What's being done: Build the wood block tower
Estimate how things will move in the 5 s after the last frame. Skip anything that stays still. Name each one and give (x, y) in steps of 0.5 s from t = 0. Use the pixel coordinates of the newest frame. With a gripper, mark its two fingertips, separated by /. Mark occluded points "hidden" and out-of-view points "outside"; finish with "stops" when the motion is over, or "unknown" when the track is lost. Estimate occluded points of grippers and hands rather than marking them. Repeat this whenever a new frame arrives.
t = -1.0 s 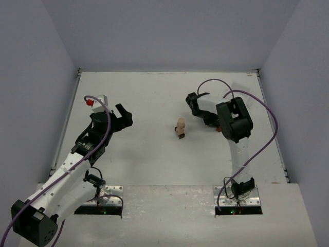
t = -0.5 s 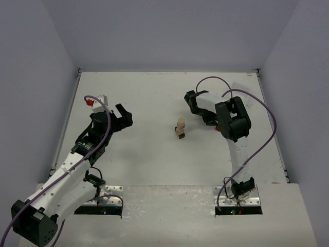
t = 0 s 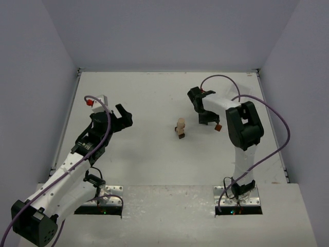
robot's right gripper: (209, 124)/(218, 123) (213, 127)/(224, 133) (213, 123)/(225, 131) (216, 125)/(221, 128) (216, 124)/(220, 126) (185, 109)/(189, 107) (180, 112)/(184, 110) (181, 119)/(185, 117) stops

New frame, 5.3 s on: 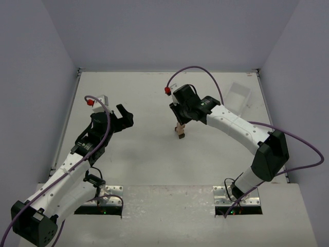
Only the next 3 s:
robot's left gripper: (114, 118)/(132, 114) (114, 118)/(132, 114) (114, 118)/(131, 114) (112, 119)/(129, 114) (110, 119)/(127, 113) (108, 122)/(125, 115) (108, 122)/(124, 116)
robot's right gripper: (179, 120)/(183, 118) (179, 120)/(182, 118) (176, 121)/(187, 116) (178, 113)/(197, 106) (209, 137)/(227, 138) (216, 143)/(234, 148) (217, 140)/(235, 145)

